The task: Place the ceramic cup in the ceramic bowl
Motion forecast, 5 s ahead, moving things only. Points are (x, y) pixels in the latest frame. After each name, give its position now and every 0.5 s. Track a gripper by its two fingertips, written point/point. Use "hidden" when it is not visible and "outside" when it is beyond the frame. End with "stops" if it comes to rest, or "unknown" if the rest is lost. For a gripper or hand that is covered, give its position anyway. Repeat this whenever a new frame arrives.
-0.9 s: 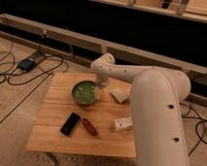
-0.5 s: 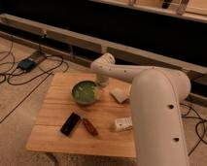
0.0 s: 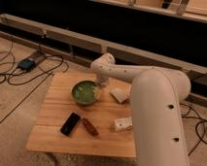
pale ceramic cup: (136, 93) (136, 93) (136, 93) (136, 93) (136, 93) (136, 93) (136, 93) (136, 93) (135, 93) (134, 92) (124, 84)
robot's right gripper: (97, 100)/(107, 86) (97, 100)/(107, 86) (97, 100)/(107, 86) (99, 97)/(108, 83) (105, 94)/(116, 80) (113, 97)/(125, 84) (120, 99)/(134, 87) (117, 104)/(132, 92) (123, 105)/(133, 96) (128, 99)/(131, 97) (122, 90)/(122, 89)

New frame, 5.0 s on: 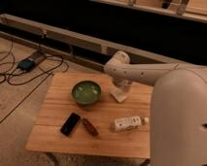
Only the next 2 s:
pale ceramic cup: (124, 84) (106, 77) (94, 78) (90, 83) (88, 85)
robot's right gripper: (122, 90)/(122, 89) (105, 85)/(106, 84) (92, 87)/(93, 86) (87, 96)/(89, 87) (85, 99)/(87, 86)

